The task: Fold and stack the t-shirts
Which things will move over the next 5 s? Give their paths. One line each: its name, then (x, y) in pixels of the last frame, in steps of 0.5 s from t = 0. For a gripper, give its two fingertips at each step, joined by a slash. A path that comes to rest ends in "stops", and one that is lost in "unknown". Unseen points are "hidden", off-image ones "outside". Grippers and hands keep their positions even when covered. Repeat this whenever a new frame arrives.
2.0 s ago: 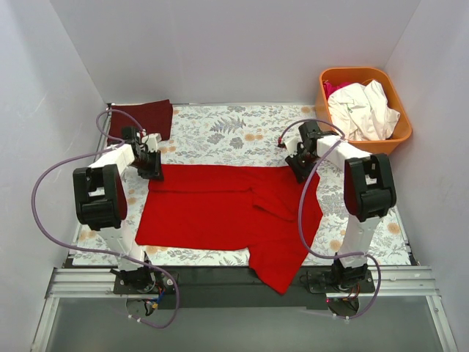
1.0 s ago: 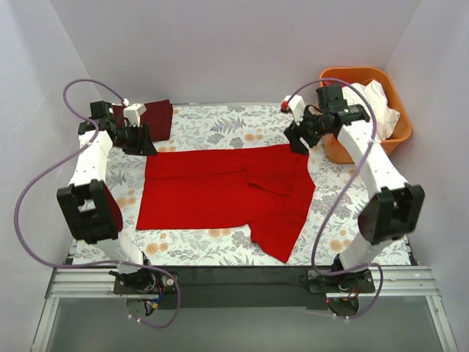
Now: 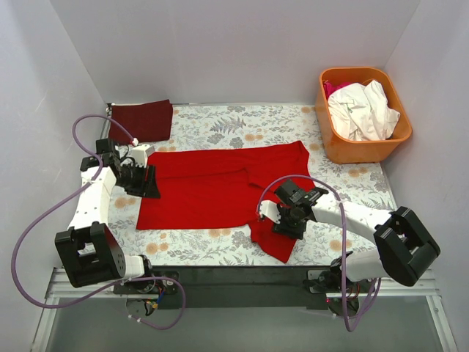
bright red t-shirt: (234, 193) (234, 193) (234, 193) (234, 193) (233, 193) (231, 190) (228, 186) stops
robot's left gripper: (151, 194)/(160, 196) (151, 204)/(155, 207) (144, 217)/(146, 221) (142, 228)/(143, 233) (142, 229)/(143, 230) (142, 218)/(142, 219) (144, 206)/(144, 207) (144, 187)/(145, 188) (148, 199)/(151, 207) (153, 198)/(153, 208) (156, 201)/(154, 210)
robot's right gripper: (292, 237)/(293, 226) (292, 231)/(292, 231) (292, 230)/(292, 230) (292, 230)/(292, 230) (294, 230)/(294, 230) (295, 220)/(295, 220) (296, 204)/(296, 204) (295, 185)/(295, 185) (294, 183)/(294, 183) (294, 185)/(294, 185) (295, 189)/(295, 189)

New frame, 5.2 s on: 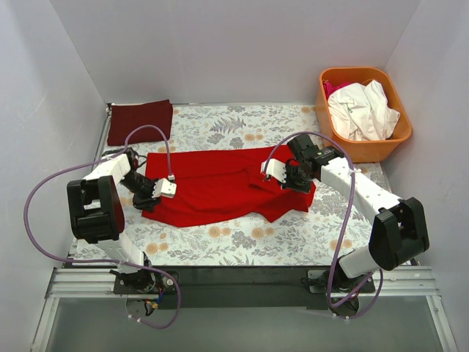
bright red t-shirt: (228, 183) (228, 183) (228, 183) (228, 182) (228, 178) (227, 175) stops
robot's left gripper: (155, 205)/(153, 212) (153, 213)/(152, 216) (151, 215)/(151, 216) (148, 198)/(149, 199) (140, 183)/(141, 184) (140, 176)/(140, 177) (141, 175)/(141, 176) (141, 177)/(142, 178) (142, 180)/(142, 181) (143, 177)/(144, 178) (144, 175)/(145, 176)
robot's right gripper: (295, 190)/(295, 190) (295, 190)/(295, 190) (295, 190)/(295, 190) (296, 187)/(296, 187) (294, 175)/(294, 175) (293, 164)/(293, 164) (291, 159)/(291, 159) (288, 159)/(288, 159) (288, 159)/(288, 159) (291, 159)/(291, 159) (292, 164)/(292, 160)

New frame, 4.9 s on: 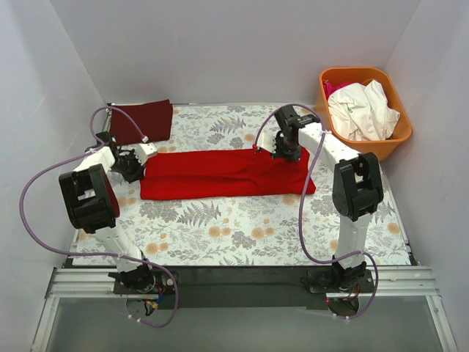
robot's left gripper: (144, 177)/(144, 178) (136, 163)/(144, 168) (142, 190)/(154, 189) (140, 194)/(153, 192) (142, 191)/(151, 189) (145, 187)/(146, 187) (139, 187)/(140, 187) (143, 201)/(144, 200) (139, 193)/(144, 193) (167, 173)/(174, 175) (237, 192)/(245, 199)
robot's right gripper: (291, 160)/(291, 160) (300, 159)/(302, 152) (308, 181)/(313, 177) (305, 189)/(311, 186) (305, 188)/(309, 186) (308, 186)/(308, 186) (313, 189)/(313, 189) (315, 200)/(315, 200) (317, 200)/(320, 198) (306, 185)/(310, 182) (301, 188)/(308, 186)

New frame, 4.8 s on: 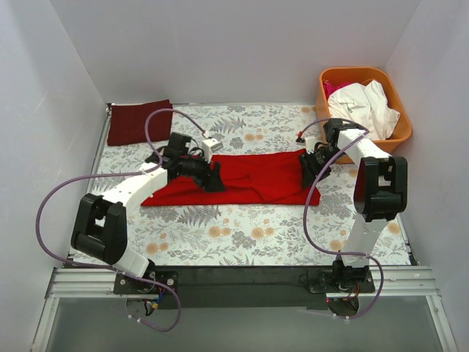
robot's left gripper: (219, 183)/(226, 190) (252, 199)/(261, 204) (259, 200)/(268, 204) (264, 201)/(271, 202) (267, 193)/(268, 193) (259, 180)/(265, 183) (261, 183)/(269, 193) (261, 185)/(268, 195) (257, 191)/(263, 201) (253, 190)/(257, 201) (264, 192)/(264, 203)
robot's right gripper: (302, 188)/(308, 185) (301, 189)/(306, 188) (302, 188)/(308, 186) (303, 189)/(303, 189) (299, 179)/(299, 179) (301, 179)/(304, 177) (303, 185)/(308, 183) (304, 188)/(306, 187) (301, 185)/(301, 185) (290, 173)/(290, 173) (287, 169)/(287, 169)

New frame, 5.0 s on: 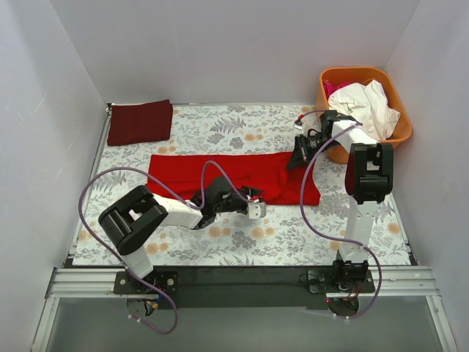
robot's left gripper: (264, 193)/(264, 203) (267, 198)/(266, 204) (270, 195)/(269, 199) (267, 184)/(267, 185) (259, 164)/(260, 165) (256, 160)/(257, 164) (224, 132)/(230, 138) (174, 167)/(180, 170) (149, 181)/(155, 183) (145, 182)/(152, 185) (149, 185)/(150, 186)
robot's right gripper: (287, 169)/(287, 169) (286, 168)/(286, 168) (286, 168)/(286, 168) (286, 168)/(286, 168) (287, 164)/(287, 164) (287, 160)/(290, 161) (289, 157)/(293, 158) (278, 183)/(281, 182) (288, 191)/(291, 189) stops

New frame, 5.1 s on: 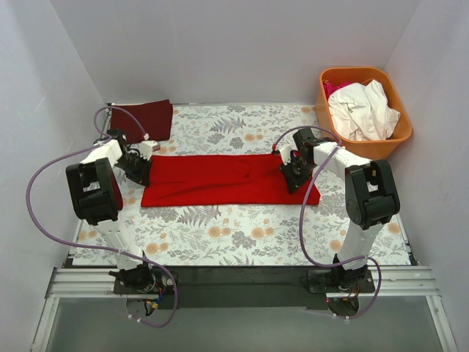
bright red t-shirt: (231, 179) (231, 179) (230, 178) (226, 172) (226, 166) (230, 166) (229, 188) (229, 188) (232, 170) (232, 169) (237, 175)
robot's left gripper: (149, 185)/(150, 186) (147, 178)/(147, 178) (143, 175)/(147, 177) (149, 164)/(153, 166) (175, 180)/(179, 184) (184, 201)/(187, 205) (231, 221)/(233, 225) (200, 178)/(204, 179) (196, 188)/(200, 189) (209, 209)/(213, 211) (235, 231)/(237, 233)
robot's right gripper: (290, 192)/(292, 190) (291, 191)/(293, 190) (292, 190)/(294, 188) (290, 177)/(292, 175) (284, 135)/(286, 133) (287, 138)/(290, 135) (287, 161)/(289, 159) (277, 165)/(278, 165) (264, 133)/(264, 132) (262, 130)/(264, 127) (264, 132)/(267, 130)

